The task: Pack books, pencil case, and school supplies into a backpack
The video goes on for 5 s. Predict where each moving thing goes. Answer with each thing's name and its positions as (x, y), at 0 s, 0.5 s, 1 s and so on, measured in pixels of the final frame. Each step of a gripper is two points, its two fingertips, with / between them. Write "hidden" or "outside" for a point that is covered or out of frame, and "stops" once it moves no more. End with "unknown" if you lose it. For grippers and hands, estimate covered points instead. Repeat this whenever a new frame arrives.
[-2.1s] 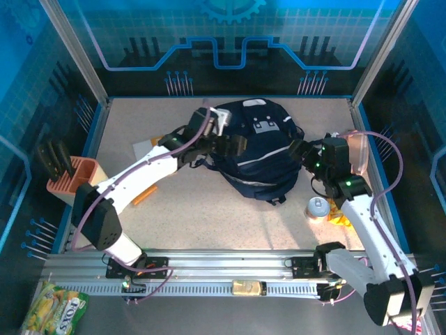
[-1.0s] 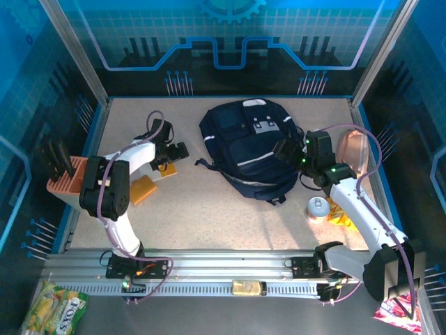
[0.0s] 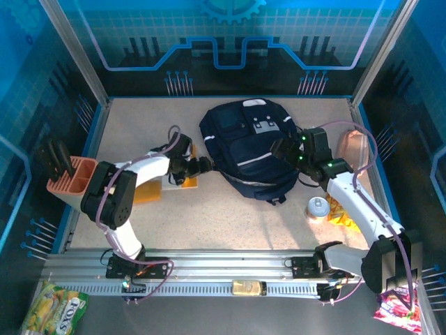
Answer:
white and orange notebook: (179, 167) (183, 172) (187, 177) (191, 186) (196, 196) (199, 203) (201, 203) (202, 203) (203, 202) (203, 201) (204, 194)
left gripper: (211, 163)/(194, 176) (197, 157)/(182, 169) (182, 150)/(171, 163) (177, 151)/(164, 167) (178, 157)/(162, 177) (186, 176)/(173, 191) (188, 189)/(177, 202) (189, 191)/(180, 204) (190, 191)/(183, 203) (191, 192)/(187, 201) (192, 189)/(192, 194)
right gripper: (272, 146)/(274, 151) (239, 156)/(242, 161) (206, 167)/(209, 170) (194, 179)/(198, 182) (197, 193)/(200, 196) (202, 192)/(205, 195) (206, 192)/(208, 195) (207, 191)/(209, 194) (208, 189)/(210, 192) (207, 188)/(209, 192) (209, 184)/(211, 188)

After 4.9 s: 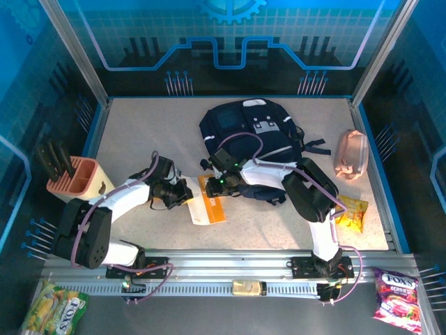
white and orange notebook: (203, 199) (206, 174) (210, 149) (213, 124) (214, 122) (231, 117) (251, 116) (283, 126) (316, 135) stops
left gripper: (192, 193)/(191, 199) (195, 171)/(195, 176) (199, 149)/(200, 153) (203, 126)/(204, 130) (204, 126)/(206, 129) (207, 125)/(206, 133) (214, 129)/(211, 139) (244, 152)/(236, 158) (274, 174)/(261, 177) stops
right gripper: (207, 188)/(209, 191) (216, 169)/(219, 177) (225, 151)/(228, 162) (233, 133)/(238, 148) (227, 130)/(232, 146) (242, 128)/(246, 137) (260, 129)/(263, 133) (288, 139)/(290, 143) (316, 149)/(317, 154) stops

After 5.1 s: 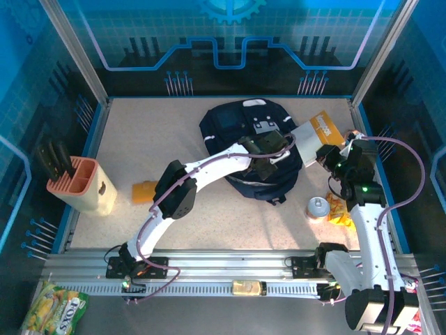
white and orange notebook: (318, 139) (325, 145) (322, 156) (288, 154) (280, 151) (267, 145) hidden hidden hidden hidden hidden
left gripper: (270, 175)/(264, 177) (261, 155)/(258, 157) (256, 145)/(253, 147) (257, 144)/(254, 147) (259, 144)/(256, 146) (260, 139)/(257, 141) (257, 137)/(255, 141) (253, 139)/(250, 142) (248, 140)/(246, 144) (214, 140)/(210, 147) (213, 147)/(203, 160)
right gripper: (318, 152)/(318, 156) (322, 161)/(323, 165) (320, 168)/(321, 172) (294, 162)/(295, 166) (285, 163)/(286, 167) (275, 156)/(276, 161) (275, 154)/(276, 159) (282, 156)/(284, 161) (289, 157)/(291, 163) (284, 158)/(286, 164) (278, 159)/(280, 165)

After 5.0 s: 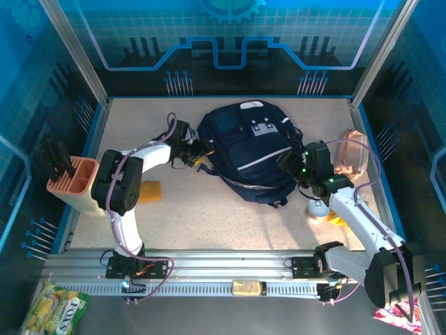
navy blue backpack: (252, 151) (252, 151) (245, 149) (234, 144) (227, 140) (228, 137) stops
left gripper: (213, 147)/(203, 160) (214, 150)/(208, 159) (208, 152)/(207, 156) (201, 156)/(200, 161) (202, 163)/(201, 167) (209, 161)/(208, 166) (211, 160)/(210, 163) stops
right gripper: (278, 159)/(280, 165) (272, 161)/(274, 165) (264, 157)/(266, 161) (255, 144)/(257, 149) (251, 134)/(254, 139) (256, 128)/(259, 133) (253, 128)/(256, 135) (237, 146)/(240, 153) (221, 163)/(225, 170) (219, 168)/(222, 173) (227, 171)/(229, 175)

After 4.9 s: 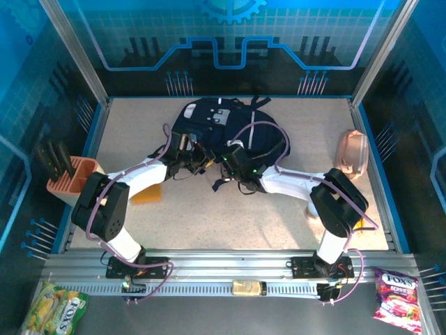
left gripper: (215, 157)/(213, 161) (210, 159)/(209, 163) (210, 159)/(209, 163) (211, 159)/(210, 162) (212, 158)/(210, 162) (213, 158)/(211, 162) (211, 143)/(209, 147) (197, 143)/(189, 157) (204, 154)/(197, 168) (204, 158)/(202, 165) (204, 158)/(203, 163)
right gripper: (223, 171)/(225, 174) (244, 172)/(246, 175) (219, 177)/(224, 181) (219, 173)/(223, 177) (220, 170)/(222, 174) (254, 174)/(256, 178) (249, 178)/(252, 181) (215, 173)/(217, 177) (209, 172)/(211, 175) (209, 172)/(211, 175) (233, 179)/(236, 182)

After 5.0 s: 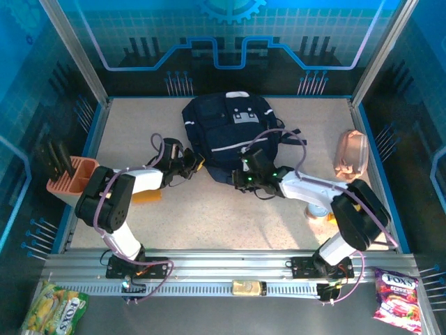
navy blue backpack: (232, 138) (232, 138) (228, 139) (224, 140) (224, 140) (225, 140) (225, 140) (225, 140) (226, 140) (225, 143) (225, 145)
left gripper: (204, 158)/(203, 163) (205, 158)/(203, 163) (191, 151)/(188, 157) (181, 147)/(176, 154) (189, 156)/(181, 164) (193, 161)/(184, 169) (192, 162)/(185, 168) (191, 162)/(186, 167) (196, 164)/(192, 168) (209, 167)/(204, 170) (223, 169)/(216, 172)
right gripper: (233, 179)/(236, 182) (258, 176)/(260, 179) (225, 175)/(228, 179) (198, 174)/(203, 178) (197, 174)/(202, 178) (204, 175)/(208, 178) (223, 176)/(226, 179) (241, 177)/(244, 180) (254, 175)/(256, 179) (258, 168)/(260, 174) (262, 162)/(264, 170)

